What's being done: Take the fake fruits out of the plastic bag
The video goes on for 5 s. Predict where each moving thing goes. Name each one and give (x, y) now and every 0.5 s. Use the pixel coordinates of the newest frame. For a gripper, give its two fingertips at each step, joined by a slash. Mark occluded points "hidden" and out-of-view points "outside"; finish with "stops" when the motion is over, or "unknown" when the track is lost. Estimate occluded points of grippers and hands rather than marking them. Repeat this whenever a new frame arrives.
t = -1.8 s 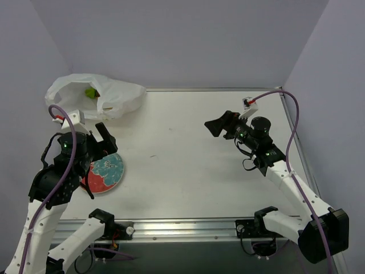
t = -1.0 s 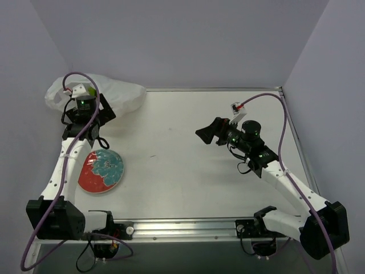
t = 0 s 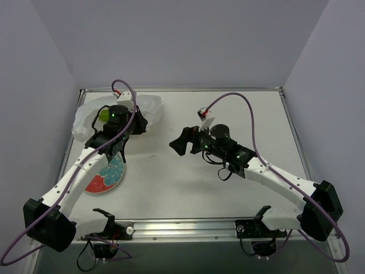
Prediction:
white plastic bag with lemon print: (117, 116) (132, 122) (133, 123) (134, 125) (137, 132) (139, 135) (132, 123) (127, 121) (126, 122) (131, 103) (138, 100)
bunch of small brown fruits with leaves: hidden hidden hidden (122, 122) hidden hidden hidden (119, 122) hidden (135, 105) (138, 105)
yellow fake mango: hidden (135, 131) (136, 129) (137, 128) (140, 134) (142, 136) hidden hidden hidden hidden hidden
green fake starfruit: (105, 115) hidden hidden (111, 122) hidden hidden hidden hidden hidden (125, 107) hidden
robot's left gripper: (146, 120)/(146, 120) (122, 123)/(142, 120) (87, 145)/(105, 136) (120, 148)/(126, 146) (102, 141)/(111, 137) (88, 157)/(109, 148) (106, 126)/(106, 126) (86, 81)/(86, 81) (99, 85)/(99, 85) (95, 78)/(95, 78) (99, 76)/(99, 76)
robot's right gripper: (170, 144)/(185, 139) (157, 137)/(173, 131) (154, 137)/(165, 133) (164, 147)/(164, 147) (156, 152)/(156, 152) (165, 144)/(165, 144) (162, 121)/(162, 121) (156, 91)/(156, 91) (164, 110)/(164, 110) (161, 100)/(161, 100) (164, 88)/(164, 88)

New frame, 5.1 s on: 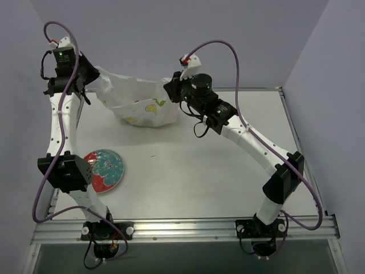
white plastic bag with lemon print: (139, 100) (129, 118) (132, 131) (135, 120) (133, 127) (129, 126) (129, 126) (130, 128) (135, 124) (137, 126) (137, 127)
bunch of small brown fruits with leaves: (137, 106) hidden hidden (129, 122) hidden (125, 134) (125, 135) (126, 135) (130, 129) (133, 125) (134, 125)
green fake starfruit: hidden hidden (108, 135) hidden (117, 124) (117, 125) (116, 126) (115, 128) hidden hidden (119, 120)
robot's left gripper: (98, 72)/(98, 72) (103, 84)/(103, 84) (114, 102)/(114, 102) (124, 74)/(124, 74) (116, 97)/(119, 95) (82, 95)/(99, 83) (100, 146)/(116, 135) (112, 143)/(116, 140) (120, 147)/(120, 147) (119, 154)/(127, 147) (125, 146)/(136, 138)
robot's right gripper: (163, 86)/(163, 86) (167, 104)/(167, 104) (174, 138)/(174, 138) (167, 129)/(167, 129) (167, 143)/(178, 140) (162, 125)/(178, 117) (143, 113)/(158, 104) (137, 127)/(141, 125) (166, 115)/(166, 115) (167, 122)/(167, 122) (165, 118)/(165, 118)

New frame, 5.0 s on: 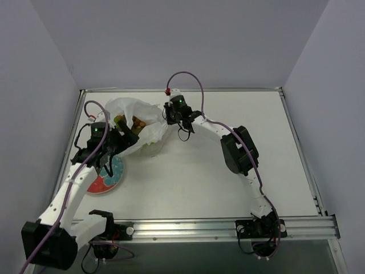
white plastic bag with lemon print: (137, 127) (137, 124) (137, 122) (132, 124) (131, 125) (130, 124) (130, 123) (132, 123) (132, 126) (130, 129) (129, 127)
bunch of small brown fruits with leaves: (134, 125) (130, 127) (129, 127) (129, 126) (129, 126) (128, 125) (127, 124) (131, 121) (126, 113) (89, 147) (97, 173)
robot's left gripper: (125, 144)/(137, 137) (116, 119)/(125, 112) (117, 120)/(125, 113) (119, 134)/(128, 126) (120, 136)/(130, 128) (124, 127)/(124, 127) (124, 118)/(124, 118) (133, 117)/(133, 117) (125, 108)/(125, 108) (83, 151)/(83, 151) (94, 171)/(94, 171)
robot's right gripper: (165, 118)/(165, 118) (163, 128)/(174, 124) (158, 115)/(177, 109) (146, 141)/(159, 134) (158, 150)/(160, 149) (157, 150)/(159, 149) (146, 145)/(160, 138) (144, 124)/(162, 118) (152, 120)/(169, 115) (155, 121)/(170, 117) (154, 126)/(168, 121)

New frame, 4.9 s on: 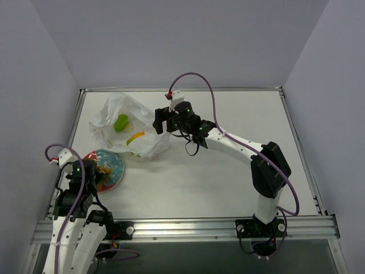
white plastic bag with lemon print: (129, 127) (129, 127) (129, 127) (130, 127) (138, 131) (143, 132) (145, 135) (148, 129) (150, 124) stops
yellow fake mango: (136, 139) (136, 139) (136, 139) (137, 139) (141, 140) (147, 140) (150, 140) (150, 140) (148, 136) (147, 130) (146, 128)
green fake starfruit: (121, 123) (121, 123) (121, 123) (121, 123) hidden hidden (131, 126) hidden hidden hidden hidden
robot's left gripper: (93, 171)/(93, 171) (95, 169)/(99, 164) (88, 169)/(101, 153) (104, 154)/(117, 141) (129, 138)/(138, 132) (136, 138)/(143, 134) (143, 155)/(157, 149) (141, 142)/(157, 136) (146, 133)/(162, 132) (141, 133)/(158, 131) (144, 137)/(157, 134)
robot's right gripper: (153, 125)/(168, 120) (149, 134)/(165, 126) (151, 140)/(169, 132) (157, 138)/(174, 133) (174, 150)/(174, 150) (183, 149)/(183, 149) (177, 150)/(190, 146) (170, 144)/(186, 140) (171, 138)/(184, 135) stops

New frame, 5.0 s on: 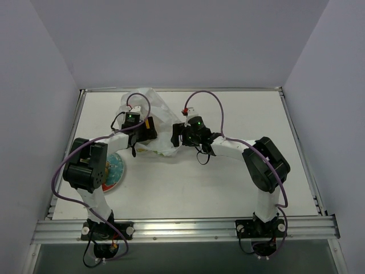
yellow fake mango: (146, 128) (147, 125) (145, 119) (141, 129) (116, 151) hidden hidden (112, 171) stops
robot's left gripper: (143, 137)/(157, 134) (145, 132)/(151, 131) (143, 128)/(149, 126) (141, 138)/(147, 137) (112, 165)/(119, 161) (113, 177)/(120, 173) (109, 179)/(121, 173) (110, 165)/(127, 155) (143, 130)/(153, 125) (128, 126)/(137, 121) (119, 139)/(133, 129)
robot's right gripper: (172, 140)/(185, 137) (171, 142)/(184, 139) (171, 143)/(184, 140) (171, 143)/(184, 140) (171, 143)/(184, 140) (171, 144)/(184, 140) (171, 144)/(184, 140) (175, 142)/(181, 141) (178, 142)/(178, 142) stops

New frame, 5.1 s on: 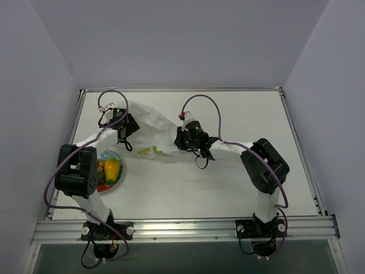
white plastic bag with lemon print: (145, 128) (147, 127) (150, 125) (149, 128) (147, 129) (148, 128) (150, 125) (156, 128) (157, 135) (155, 131) (153, 121)
green fake starfruit: hidden hidden hidden hidden hidden hidden (141, 112) (148, 121) (150, 141) (157, 131) (120, 135)
robot's left gripper: (119, 138)/(134, 128) (125, 128)/(140, 119) (139, 118)/(142, 117) (126, 116)/(143, 115) (123, 123)/(140, 122) (133, 122)/(138, 122) (139, 118)/(143, 117) (148, 129)/(152, 127) (150, 150)/(153, 148) (157, 141)/(160, 140) (126, 146)/(131, 145)
robot's right gripper: (176, 142)/(176, 142) (174, 147)/(175, 147) (178, 146)/(178, 146) (176, 149)/(176, 149) (174, 148)/(174, 148) (174, 149)/(174, 149) (171, 136)/(171, 136) (176, 126)/(176, 126) (189, 144)/(189, 144) (186, 133)/(186, 133) (187, 120)/(187, 120)

